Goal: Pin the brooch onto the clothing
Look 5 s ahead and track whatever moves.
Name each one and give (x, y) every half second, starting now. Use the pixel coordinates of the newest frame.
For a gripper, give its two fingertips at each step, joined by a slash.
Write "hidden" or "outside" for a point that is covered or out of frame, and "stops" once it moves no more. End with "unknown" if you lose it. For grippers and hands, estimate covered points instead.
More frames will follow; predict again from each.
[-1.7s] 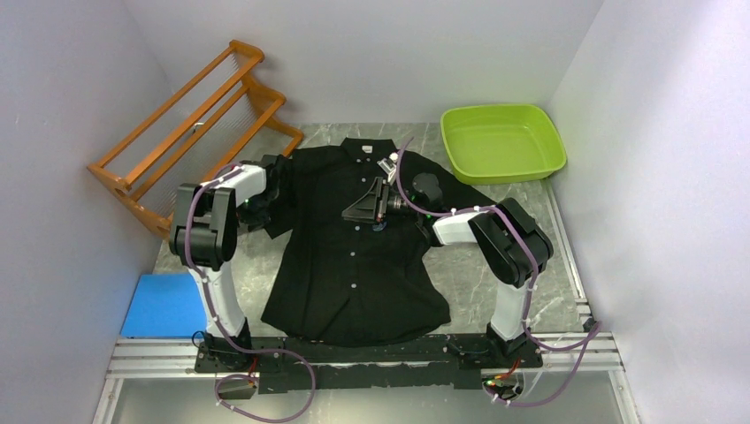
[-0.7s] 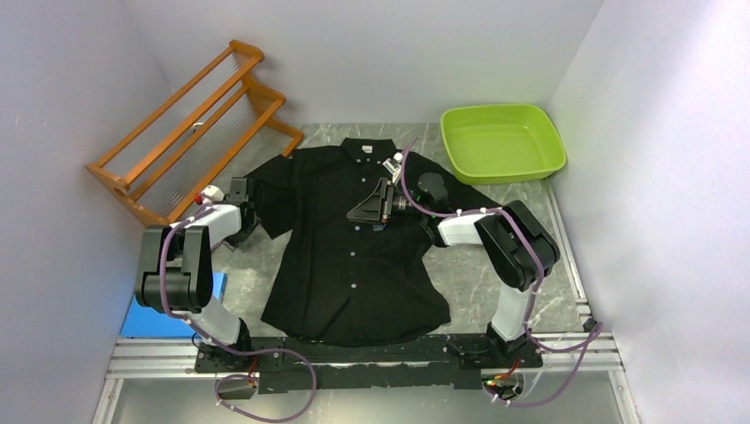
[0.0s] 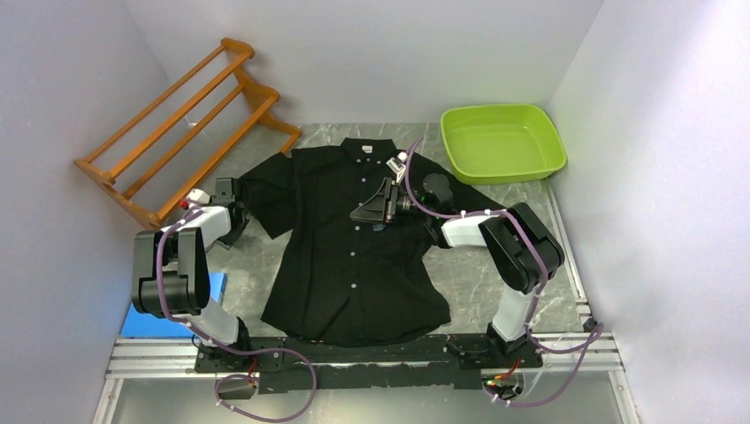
robot's left gripper: (225, 243)/(234, 230) (225, 243)/(232, 232) (225, 241)/(235, 229) (246, 238)/(263, 223) (242, 226)/(263, 213) (223, 245)/(243, 232) (232, 233)/(249, 229) (239, 229)/(241, 229) (233, 228)/(233, 228) stops

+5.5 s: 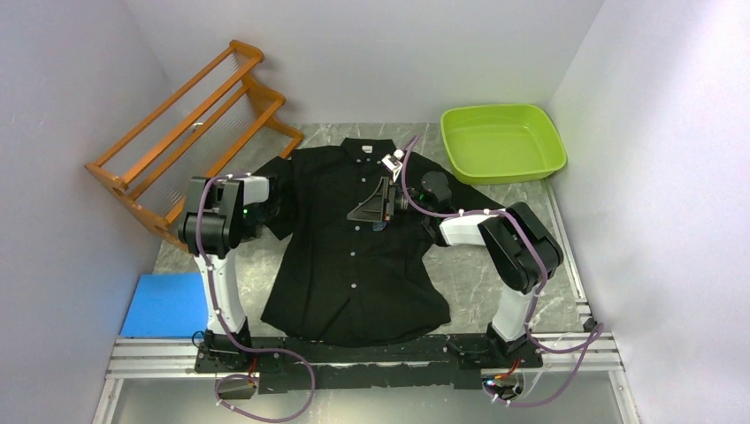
wooden rack: (199, 145) (199, 145) (199, 145) (199, 145) (199, 145) (199, 145) (199, 145) (199, 145) (201, 144) (207, 144) (235, 147)
robot's left gripper: (220, 244)/(220, 244) (241, 231)/(242, 231) (222, 241)/(234, 234) (229, 250)/(245, 236) (220, 250)/(236, 234) (188, 255)/(207, 233) (141, 253)/(160, 223) (140, 242)/(155, 216) (154, 230)/(162, 215) (169, 221)/(172, 215) (191, 222)/(195, 217)
robot's right gripper: (347, 215)/(350, 216) (347, 216)/(350, 216) (350, 217)/(358, 214) (352, 220)/(363, 217) (324, 209)/(340, 204) (282, 194)/(298, 192) (300, 201)/(316, 200) (304, 203)/(320, 201) (308, 209)/(323, 208) (308, 209)/(323, 208) (313, 205)/(328, 203)

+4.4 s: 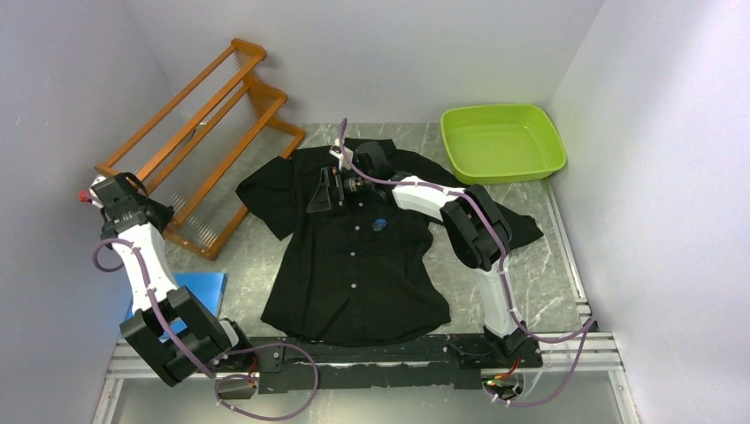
wooden rack: (204, 144) (232, 147) (244, 148) (253, 148) (259, 147) (259, 144) (256, 141) (253, 138) stops
robot's left gripper: (166, 220)/(169, 215) (189, 222)/(194, 217) (180, 193)/(185, 189) (175, 198)/(199, 176) (181, 225)/(201, 198) (206, 221)/(222, 201) (229, 242)/(238, 226) (206, 210)/(218, 190) (199, 254)/(214, 225) (200, 266)/(207, 246) (196, 247)/(200, 234)
robot's right gripper: (308, 210)/(323, 208) (312, 205)/(327, 204) (315, 205)/(331, 204) (322, 206)/(337, 206) (323, 210)/(338, 210) (322, 210)/(337, 210) (323, 211)/(337, 211) (324, 211)/(338, 211) (326, 214)/(340, 214) (337, 209)/(350, 210) (338, 209)/(351, 210)

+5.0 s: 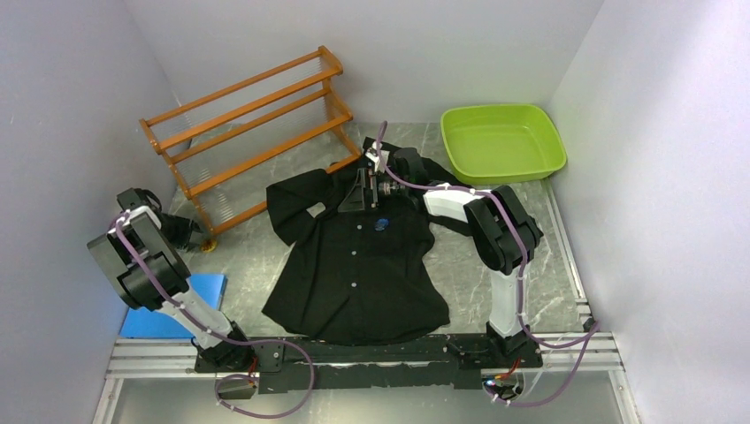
round orange brooch: (209, 245) (216, 253) (225, 263) (226, 263) (227, 262) (237, 256) (275, 241) hidden (377, 242) (382, 242) (392, 217)
robot's left gripper: (197, 246)/(201, 234) (209, 247)/(215, 236) (246, 255)/(253, 243) (213, 271)/(231, 246) (216, 271)/(233, 256) (234, 261)/(246, 252) (264, 244)/(275, 236) (331, 237)/(344, 239) (366, 238)/(377, 245) (368, 235)/(378, 241) (329, 239)/(357, 242)
robot's right gripper: (339, 209)/(351, 210) (341, 207)/(354, 209) (342, 208)/(355, 209) (343, 207)/(356, 208) (344, 209)/(356, 210) (345, 209)/(358, 210) (346, 210)/(359, 211) (356, 217)/(369, 220) (367, 226)/(375, 228) (374, 235)/(374, 235) (395, 211)/(395, 211)

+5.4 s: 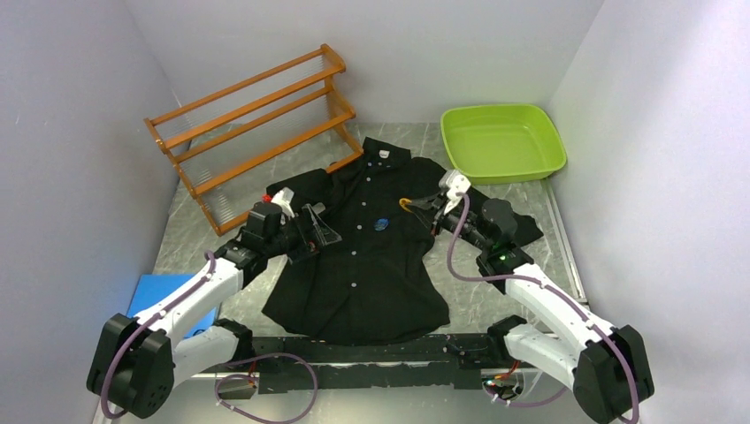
round orange brooch: (405, 204) (384, 234) (379, 239) (379, 238) (369, 232) (358, 228) (361, 233) (365, 234) (366, 228) (372, 221) (381, 214)
robot's left gripper: (318, 249)/(339, 237) (343, 240)/(352, 225) (369, 236)/(373, 228) (378, 234)/(378, 233) (369, 229)/(369, 229) (350, 221)/(350, 221) (360, 229)/(360, 229) (362, 230)/(362, 230) (356, 223)/(364, 240) (346, 211)/(363, 204) (354, 224)/(369, 210)
robot's right gripper: (406, 203)/(407, 202) (381, 243)/(381, 242) (376, 241)/(376, 241) (376, 239)/(377, 239) (368, 251)/(385, 218) (381, 214)/(401, 194) (372, 238)/(371, 223) (370, 234)/(369, 231) (372, 230)/(372, 230) (380, 222)/(380, 222) (387, 220)/(387, 219)

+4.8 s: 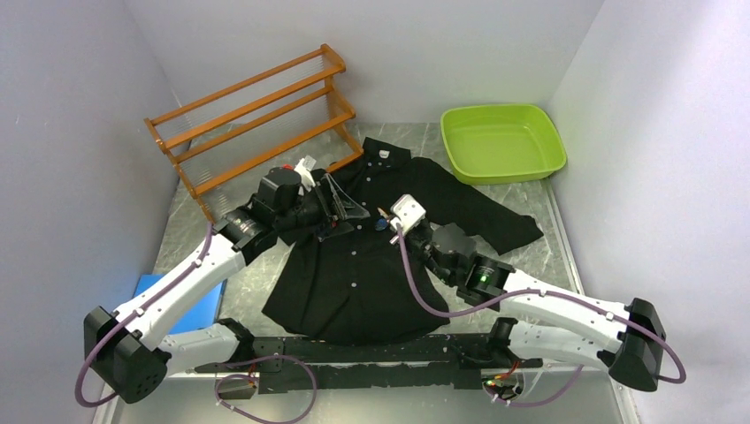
round orange brooch: (382, 213) (379, 217) (377, 220) (367, 224) (365, 228) (370, 229) (371, 228) (371, 231) (373, 223) (373, 208) (372, 201)
robot's left gripper: (353, 226)/(368, 213) (367, 223)/(377, 213) (377, 215)/(378, 214) (364, 217)/(364, 216) (363, 220)/(363, 220) (370, 222)/(370, 222) (369, 220)/(369, 221) (370, 225)/(370, 225) (367, 222)/(372, 227) (322, 212)/(348, 215) (313, 244)/(340, 239)
robot's right gripper: (388, 217)/(389, 216) (382, 223)/(383, 223) (382, 225)/(383, 223) (381, 224)/(405, 200) (382, 238)/(381, 228) (375, 233)/(375, 226) (374, 232)/(373, 232) (375, 233)/(375, 228) (374, 228)/(374, 227) (389, 206)/(390, 206) (374, 198)/(375, 198)

